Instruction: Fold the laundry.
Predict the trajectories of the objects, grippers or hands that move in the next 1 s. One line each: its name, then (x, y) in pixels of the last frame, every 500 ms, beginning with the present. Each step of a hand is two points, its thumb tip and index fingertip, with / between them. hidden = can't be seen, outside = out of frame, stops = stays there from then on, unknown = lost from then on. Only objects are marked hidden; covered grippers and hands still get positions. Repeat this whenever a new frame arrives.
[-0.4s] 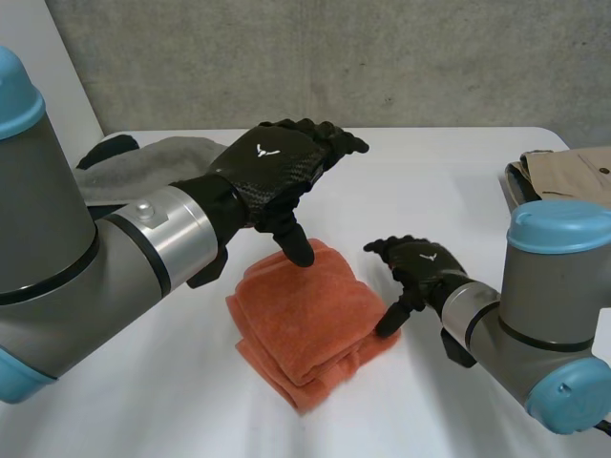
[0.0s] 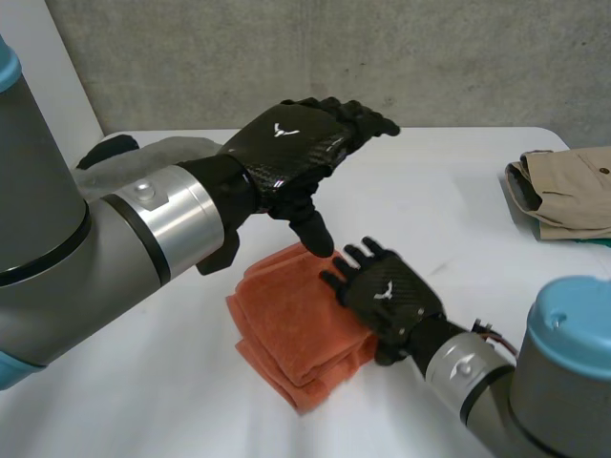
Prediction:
left black robot hand: (325, 252)/(396, 131) (351, 275)/(440, 148) (345, 268)/(428, 143)
right black robot hand: (380, 358)/(323, 275) (347, 368)/(293, 304) (332, 341)/(289, 287)

